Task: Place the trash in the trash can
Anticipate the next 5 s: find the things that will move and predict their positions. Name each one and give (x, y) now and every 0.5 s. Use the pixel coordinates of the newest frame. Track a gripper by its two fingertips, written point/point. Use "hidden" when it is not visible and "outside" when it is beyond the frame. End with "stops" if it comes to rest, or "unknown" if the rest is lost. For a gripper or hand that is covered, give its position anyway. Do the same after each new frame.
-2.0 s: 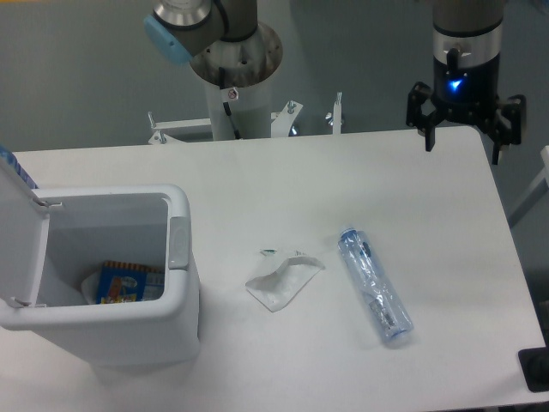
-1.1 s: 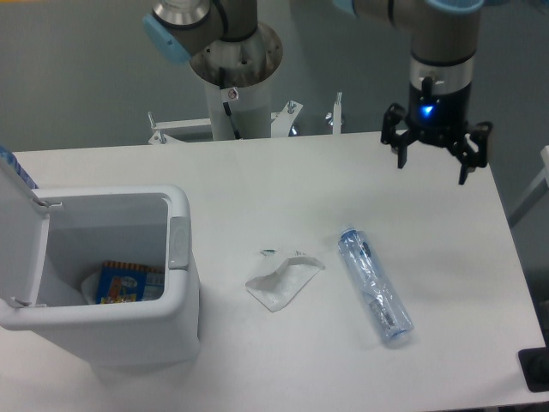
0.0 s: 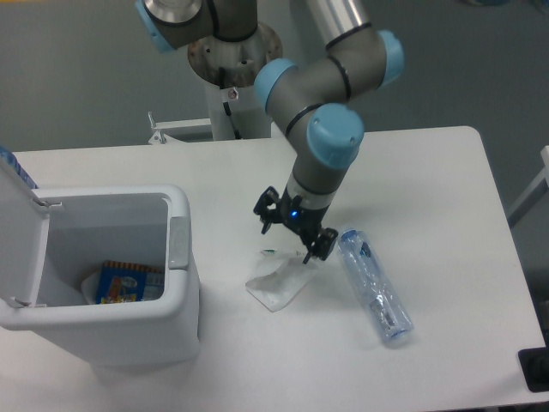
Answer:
white plastic wrapper: (283, 280) (283, 280) (286, 282) (296, 288) (301, 288) (289, 278) (199, 250) (138, 256) (133, 282) stops
gripper: (303, 257)/(265, 230) (285, 279)/(250, 250) (270, 270)/(270, 270) (276, 279)/(276, 279) (293, 292)/(293, 292) (273, 267)/(273, 267) (173, 224)/(173, 224) (90, 241)/(64, 227) (115, 248)/(45, 212) (244, 278)/(171, 264) (384, 262)/(324, 269)

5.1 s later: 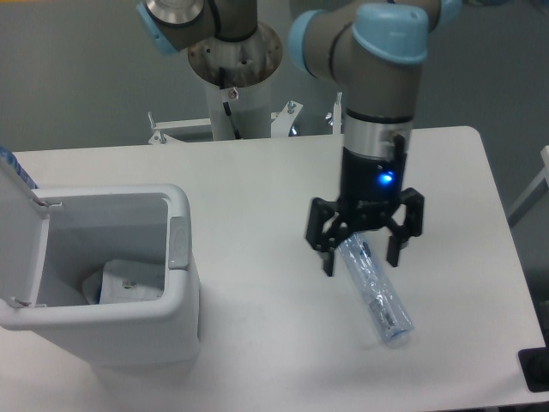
clear plastic bottle: (375, 287) (375, 287) (375, 287) (375, 287) (375, 287) (375, 287) (375, 287) (380, 290) (387, 295) (371, 291) (311, 272)
gripper: (393, 260)/(334, 269) (412, 276)/(364, 292) (412, 298)/(367, 311) (417, 306)/(374, 320) (410, 311)/(368, 325) (403, 315)/(372, 325) (403, 316)/(375, 324) (409, 314)/(380, 323) (422, 325)/(390, 334) (428, 331)/(392, 338) (436, 307)/(394, 308)

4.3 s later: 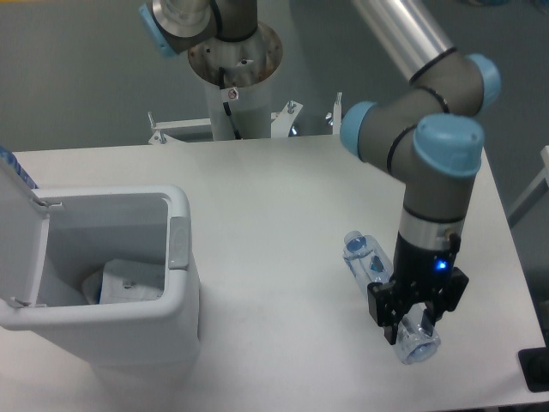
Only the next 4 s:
clear plastic bottle: (391, 298) (331, 278) (271, 258) (211, 239) (105, 259) (97, 272) (126, 288) stops
gripper: (424, 332)/(389, 339) (440, 318)/(400, 321) (401, 288)/(350, 285) (232, 269)/(171, 254) (75, 296)/(23, 271) (61, 305)/(6, 277) (111, 299)/(33, 264) (351, 278)/(270, 281) (454, 222)/(378, 229)

